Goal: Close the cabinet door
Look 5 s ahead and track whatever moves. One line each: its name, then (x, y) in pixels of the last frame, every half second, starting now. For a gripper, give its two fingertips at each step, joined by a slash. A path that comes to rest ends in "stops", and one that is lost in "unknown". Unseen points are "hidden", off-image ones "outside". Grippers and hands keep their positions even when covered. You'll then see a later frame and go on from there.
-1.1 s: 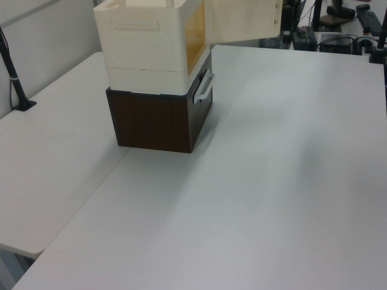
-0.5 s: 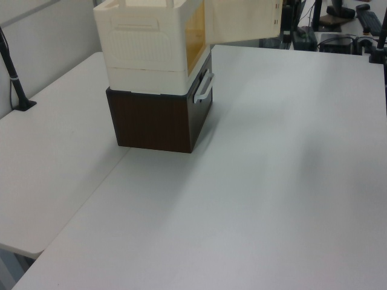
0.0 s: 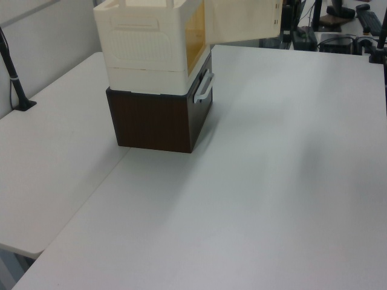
cream cabinet door with orange handle: (245, 17) (245, 17) (245, 17) (245, 17) (245, 17) (245, 17) (245, 17) (246, 18) (246, 22) (241, 27) (233, 31)
gripper: (293, 31)/(287, 42) (292, 23)/(286, 34) (292, 17)/(287, 27) (287, 13)/(286, 15) outside outside outside outside (280, 9)/(278, 9) (271, 15)/(268, 16) (261, 19)/(257, 20)

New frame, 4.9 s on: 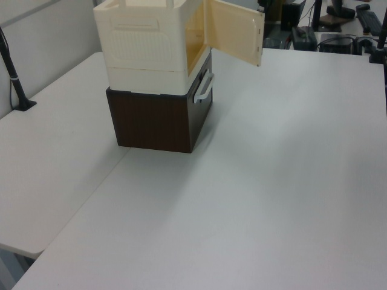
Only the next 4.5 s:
cream cabinet door with orange handle: (235, 31) (222, 35) (205, 36) (198, 35) stops
gripper: (262, 18)/(259, 19) (235, 21)/(233, 22) (205, 29)/(203, 30) (197, 27)/(194, 29) (197, 26)/(194, 28) (218, 48)/(213, 52) (269, 48)/(266, 58) (290, 31)/(286, 42) (300, 25)/(293, 36) (301, 25)/(293, 36)

